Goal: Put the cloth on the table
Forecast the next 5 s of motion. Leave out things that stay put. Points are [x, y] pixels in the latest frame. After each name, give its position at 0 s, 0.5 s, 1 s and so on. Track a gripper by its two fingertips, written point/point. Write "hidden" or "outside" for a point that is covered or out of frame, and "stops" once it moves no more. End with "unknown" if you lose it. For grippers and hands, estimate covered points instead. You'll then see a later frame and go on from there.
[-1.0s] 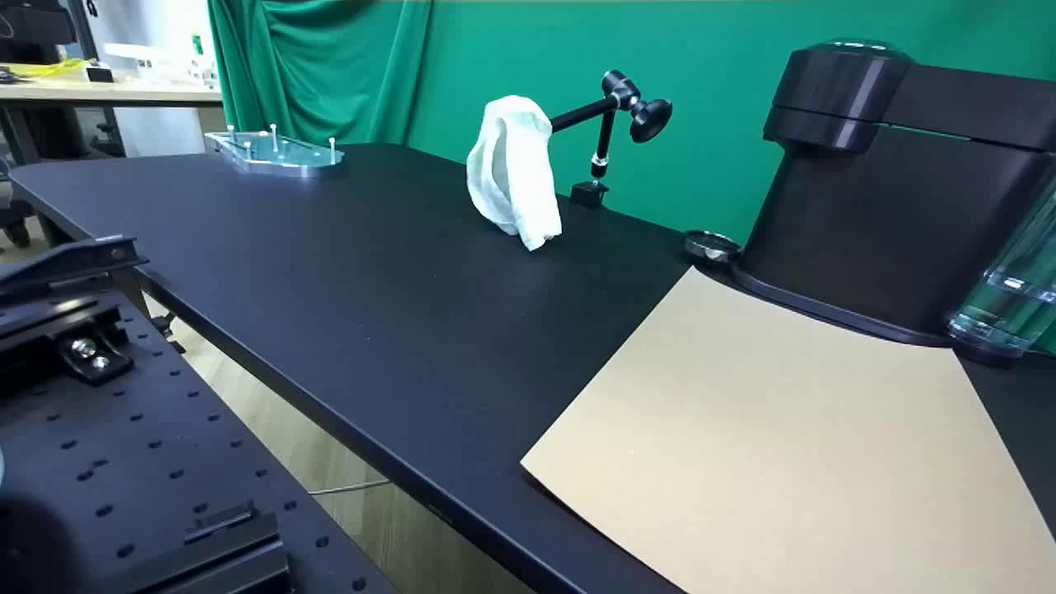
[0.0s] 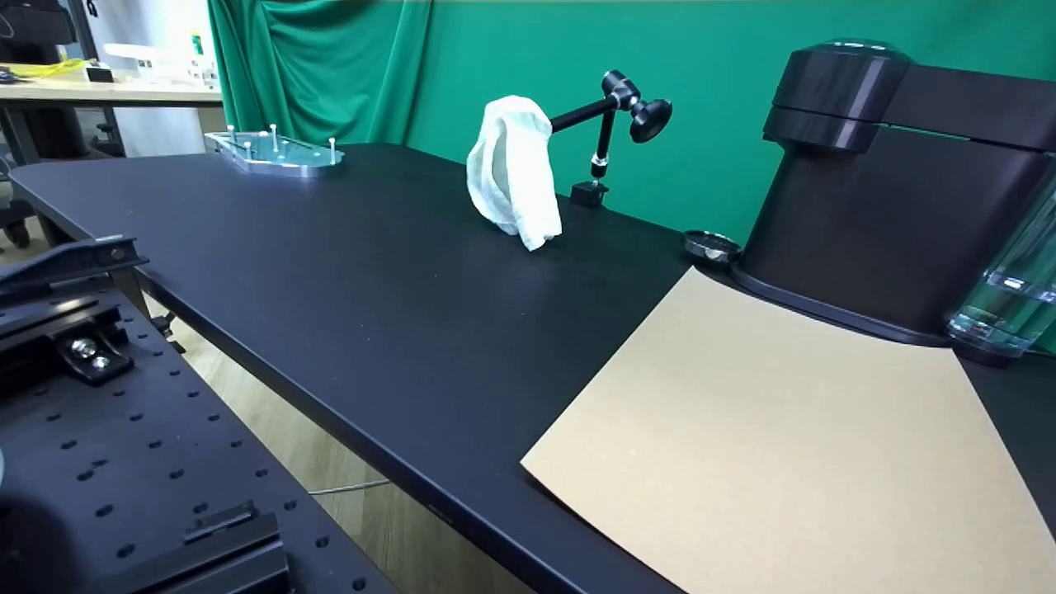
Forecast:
white cloth: [513, 172] [513, 172] [513, 172] [513, 172] [513, 172] [513, 172] [514, 172] [514, 174] [515, 175] [513, 170] [464, 156]
black robot gripper: outside outside outside outside outside [480, 78]/[564, 69] [489, 91]/[555, 85] [503, 112]/[542, 107] [516, 132]/[528, 130] [515, 123]/[523, 123] [469, 91]/[477, 91]

